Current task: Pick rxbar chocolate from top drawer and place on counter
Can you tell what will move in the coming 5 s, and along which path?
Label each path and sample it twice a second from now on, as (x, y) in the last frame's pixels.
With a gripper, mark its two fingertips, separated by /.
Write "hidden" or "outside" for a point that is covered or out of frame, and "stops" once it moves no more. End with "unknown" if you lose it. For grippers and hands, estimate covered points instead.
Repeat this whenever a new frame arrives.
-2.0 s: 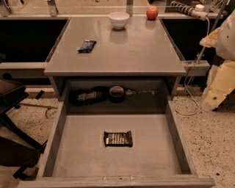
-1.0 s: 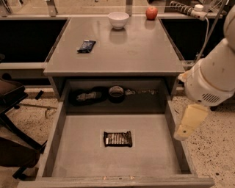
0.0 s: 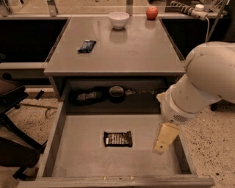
robot gripper with yellow fingers: (158, 152)/(158, 97) (149, 152)/(150, 100) (140, 153)/(142, 103) (131, 153)/(134, 107) (122, 155)/(126, 111) (117, 158)/(122, 116) (114, 159)/(120, 118) (113, 158)/(119, 119) (112, 158)/(118, 119) (114, 159)/(120, 121) (115, 156)/(120, 124)

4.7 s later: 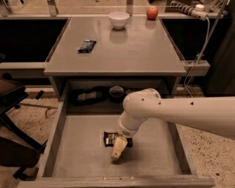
black rxbar chocolate bar: (118, 139) (118, 139) (119, 139) (121, 138) (122, 139) (120, 125) (120, 105) (120, 94) (116, 82) (107, 60) (95, 38)
robot gripper with yellow fingers: (115, 159)/(120, 122) (115, 154)/(120, 126) (115, 146)/(119, 133) (117, 143)/(120, 134) (118, 144)/(121, 134) (116, 131)/(119, 121) (116, 110)/(118, 100) (115, 98)/(117, 88) (112, 87)/(115, 76) (102, 66)/(105, 55) (91, 44)/(94, 33)

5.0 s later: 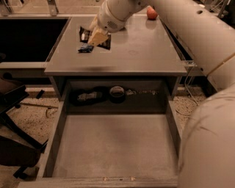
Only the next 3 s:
black rxbar chocolate bar: (95, 38) (104, 29) (115, 23) (105, 41) (103, 43) stops
robot gripper with yellow fingers: (91, 44)/(94, 33) (99, 34)/(102, 24) (111, 28)/(114, 19) (99, 46)/(103, 37) (98, 48)/(102, 40) stops

